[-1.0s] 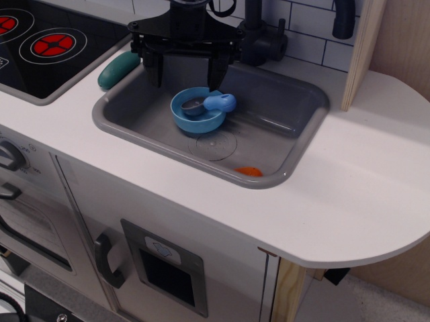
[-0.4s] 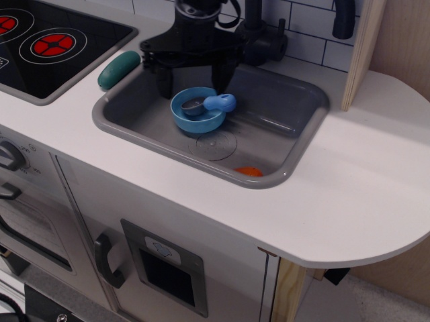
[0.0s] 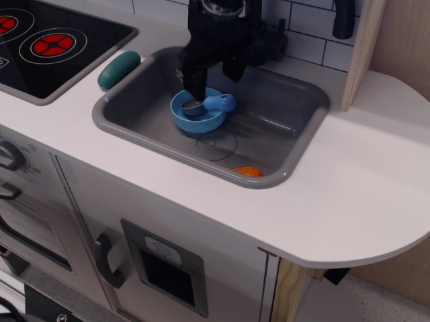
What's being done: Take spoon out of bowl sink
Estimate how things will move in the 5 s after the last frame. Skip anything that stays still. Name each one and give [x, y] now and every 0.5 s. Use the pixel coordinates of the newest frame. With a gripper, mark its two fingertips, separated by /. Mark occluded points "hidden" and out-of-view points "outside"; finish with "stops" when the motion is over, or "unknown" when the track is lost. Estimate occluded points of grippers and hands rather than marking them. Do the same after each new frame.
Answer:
grey spoon with blue handle: [209, 104] [209, 104] [209, 104] [206, 101] [200, 91] [208, 87] [232, 111] [244, 129] [250, 140] stops
black robot gripper: [198, 100]/[234, 81] [209, 114]/[232, 89] [216, 118]/[228, 96] [217, 110]/[223, 99] [212, 101]/[218, 90] [223, 96]/[227, 85] [254, 118]/[257, 106] [267, 134]/[269, 122] [271, 144]/[273, 133] [268, 138]/[274, 117] [254, 115]/[267, 86]

